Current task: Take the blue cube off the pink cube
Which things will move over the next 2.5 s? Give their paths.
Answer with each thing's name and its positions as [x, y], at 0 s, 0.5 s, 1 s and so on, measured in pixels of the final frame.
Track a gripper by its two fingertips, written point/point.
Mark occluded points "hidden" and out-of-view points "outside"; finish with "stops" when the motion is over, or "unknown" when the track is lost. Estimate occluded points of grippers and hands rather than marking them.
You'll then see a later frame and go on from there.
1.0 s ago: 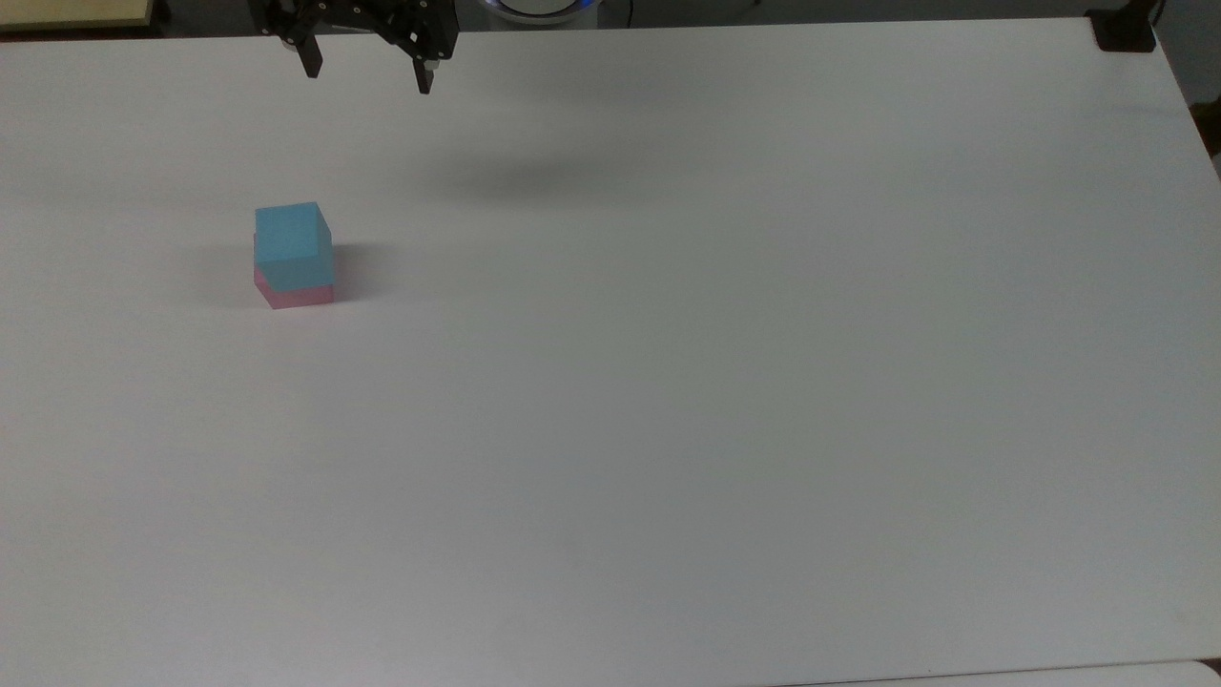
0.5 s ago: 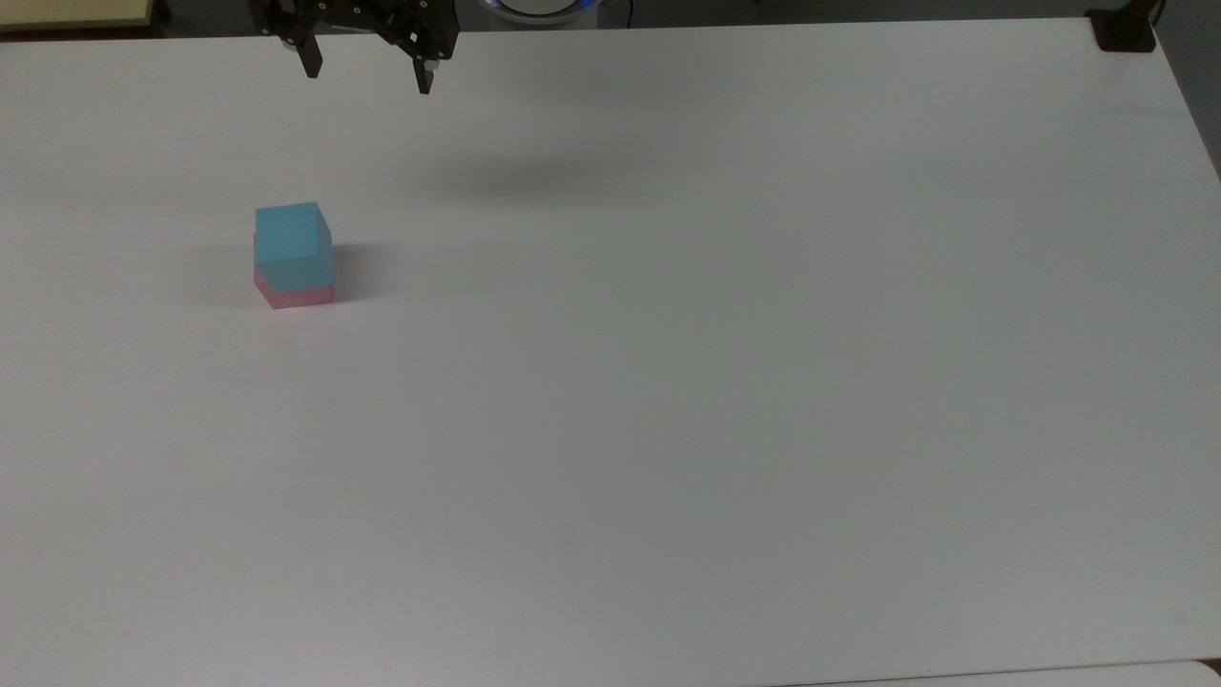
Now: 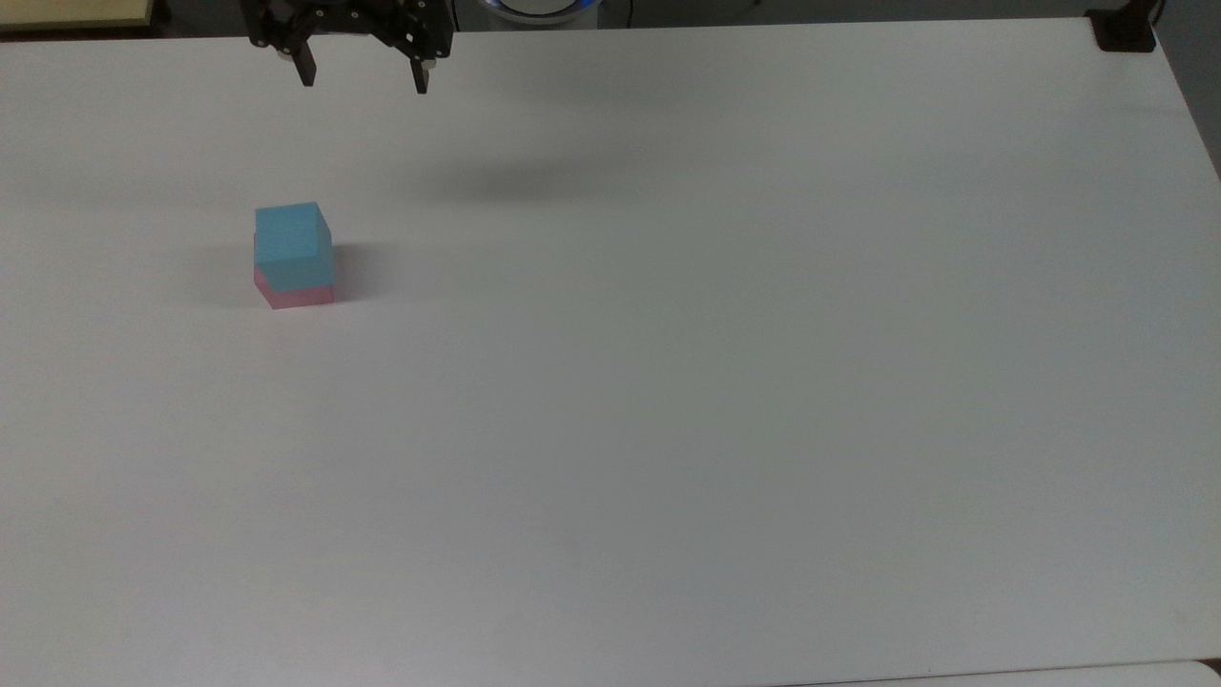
blue cube: [294, 248] [294, 248] [294, 248] [294, 248] [407, 275] [462, 323]
gripper: [316, 79]/[418, 86] [250, 157]/[347, 158] [241, 225]/[331, 226] [265, 240]/[321, 239] [374, 261]/[426, 260] [427, 311]/[505, 313]

